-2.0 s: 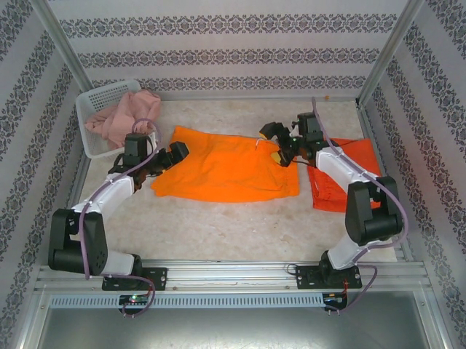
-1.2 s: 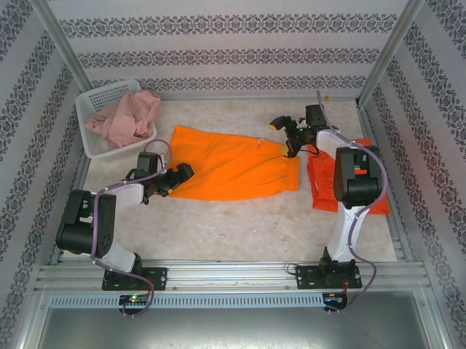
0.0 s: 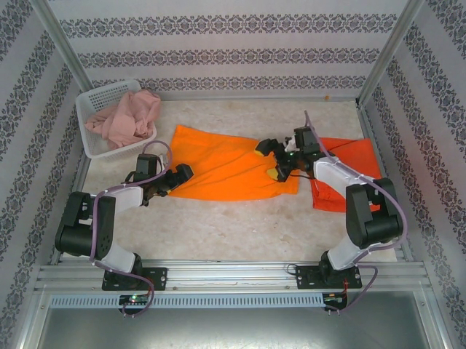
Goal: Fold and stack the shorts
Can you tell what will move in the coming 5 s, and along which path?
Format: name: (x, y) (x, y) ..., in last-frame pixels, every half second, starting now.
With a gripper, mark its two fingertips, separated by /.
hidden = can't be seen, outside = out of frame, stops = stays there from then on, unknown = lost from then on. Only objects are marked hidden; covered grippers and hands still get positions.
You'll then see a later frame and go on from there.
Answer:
bright orange shorts: (228, 167) (228, 168) (227, 167) (222, 167) (221, 168) (221, 169) (220, 169) (219, 169) (218, 170) (216, 171) (215, 172)
robot's left gripper: (175, 184)/(191, 173) (175, 184)/(191, 173) (174, 183)/(190, 174) (169, 185)/(186, 175) (168, 186)/(186, 176) (180, 146)/(196, 141) (253, 148)/(259, 148) (275, 162)/(276, 162) (267, 176)/(267, 176) stops
robot's right gripper: (256, 151)/(267, 170) (247, 171)/(259, 190) (250, 171)/(261, 189) (267, 158)/(276, 177) (268, 167)/(278, 186) (279, 152)/(295, 164) (294, 157)/(316, 162) (295, 165)/(316, 171) (287, 170)/(302, 180) (275, 178)/(288, 187) (275, 179)/(282, 185)

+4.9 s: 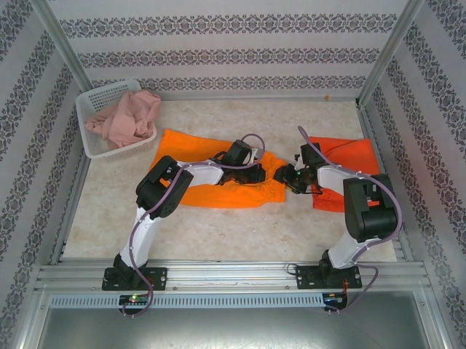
bright orange shorts: (214, 172) (220, 173) (226, 173) (259, 171) (273, 167) (268, 168) (262, 171) (259, 173) stops
robot's left gripper: (264, 177)/(264, 177) (262, 176)/(263, 176) (243, 155)/(252, 154) (212, 156)/(224, 154) (210, 166)/(221, 163) (213, 171)/(223, 169) (215, 179)/(222, 177) (217, 180)/(223, 179) (212, 163)/(223, 160) (229, 147)/(243, 141) (239, 159)/(253, 150)
robot's right gripper: (275, 179)/(283, 185) (274, 179)/(275, 179) (286, 170)/(287, 170) (316, 150)/(317, 149) (321, 130)/(322, 130) (299, 134)/(299, 134) (278, 138)/(278, 138) (250, 151)/(258, 150) (247, 134)/(263, 145) (258, 156)/(271, 172) (258, 173)/(271, 189)

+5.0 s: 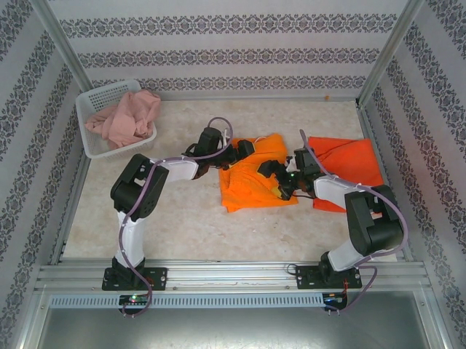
bright orange shorts: (257, 174) (250, 174) (250, 174) (250, 174) (249, 174) (248, 174) (280, 162) (304, 165) (321, 160) (328, 155) (340, 156)
robot's left gripper: (239, 159)/(253, 150) (224, 153)/(239, 145) (231, 181)/(246, 173) (229, 183)/(244, 176) (228, 183)/(244, 176) (219, 181)/(236, 174) (207, 174)/(226, 169) stops
robot's right gripper: (258, 173)/(271, 189) (256, 174)/(269, 189) (275, 157)/(293, 169) (273, 169)/(290, 178) (273, 168)/(286, 173) (277, 172)/(278, 173) (302, 150)/(302, 150) (322, 143)/(322, 143) (328, 137)/(328, 137) (341, 131)/(341, 131) (354, 132)/(355, 132)

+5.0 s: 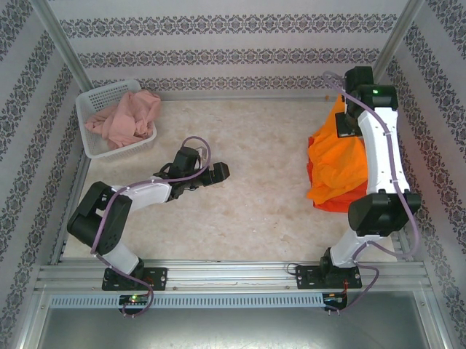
bright orange shorts: (340, 156) (345, 163) (350, 170) (352, 174) stops
pink drawstring shorts: (126, 119) (126, 119) (126, 119) (126, 119) (126, 119) (126, 118) (127, 107) (128, 95) (164, 113) (224, 149) (248, 163)
robot's left gripper: (208, 177)/(227, 171) (207, 175)/(226, 169) (201, 168)/(220, 162) (186, 158)/(205, 151) (162, 136)/(182, 127) (106, 112)/(127, 97) (125, 125)/(134, 118) (121, 80)/(122, 79) (177, 37)/(177, 37) (211, 114)/(229, 121) (196, 150)/(216, 150)
robot's right gripper: (355, 132)/(355, 132) (362, 132)/(362, 132) (350, 128)/(379, 129) (306, 148)/(323, 163) (295, 168)/(309, 184) (291, 146)/(310, 155) (290, 145)/(310, 152) (291, 146)/(312, 152) (295, 141)/(316, 146) (299, 147)/(319, 153) (272, 143)/(294, 148)

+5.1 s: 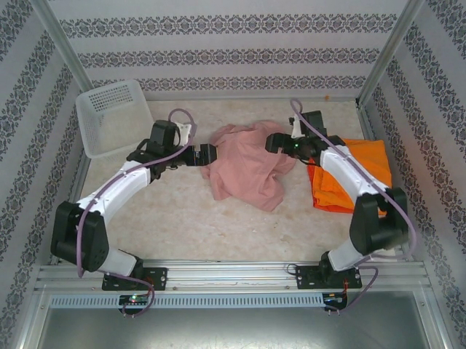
pink drawstring shorts: (248, 163) (248, 163) (238, 129) (238, 134) (235, 155) (234, 162) (234, 161) (234, 161) (234, 161) (235, 157) (234, 156)
robot's left gripper: (197, 153)/(216, 153) (217, 176)/(222, 175) (202, 95)/(202, 95) (203, 76)/(203, 76) (192, 107)/(200, 106) (219, 157)/(233, 161) (243, 197)/(251, 207) (245, 212)/(250, 219) (243, 211)/(243, 211) (232, 173)/(232, 173) (212, 156)/(212, 156)
robot's right gripper: (270, 144)/(291, 150) (271, 158)/(275, 159) (275, 111)/(276, 111) (272, 112)/(273, 112) (266, 129)/(266, 129) (257, 146)/(258, 146) (257, 139)/(263, 145) (278, 124)/(292, 136) (284, 139)/(300, 150) (291, 162)/(301, 174) (294, 173)/(298, 185)

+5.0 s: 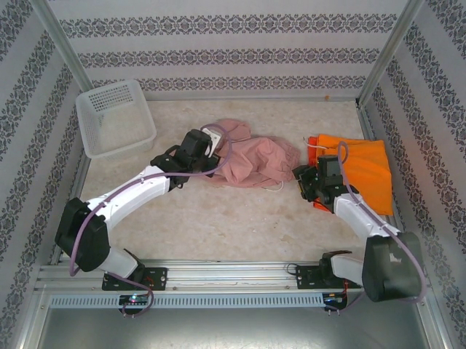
pink drawstring shorts: (234, 156) (234, 156) (234, 155) (235, 153) (231, 128) (226, 105) (222, 117) (222, 144) (232, 150) stops
robot's left gripper: (212, 156)/(213, 156) (211, 157)/(211, 157) (210, 158)/(210, 158) (203, 153)/(203, 153) (169, 79)/(169, 79) (123, 23)/(123, 23) outside (153, 21)/(153, 21) (183, 61)/(187, 61) (165, 62)/(190, 59) (162, 156)/(181, 146)
robot's right gripper: (294, 173)/(298, 185) (289, 171)/(292, 182) (288, 171)/(290, 179) (293, 164)/(293, 165) (307, 105)/(307, 106) (324, 73)/(324, 73) (325, 75)/(325, 75) (304, 119)/(304, 119) (299, 118)/(301, 125) (305, 87)/(306, 110) (281, 131)/(289, 151)

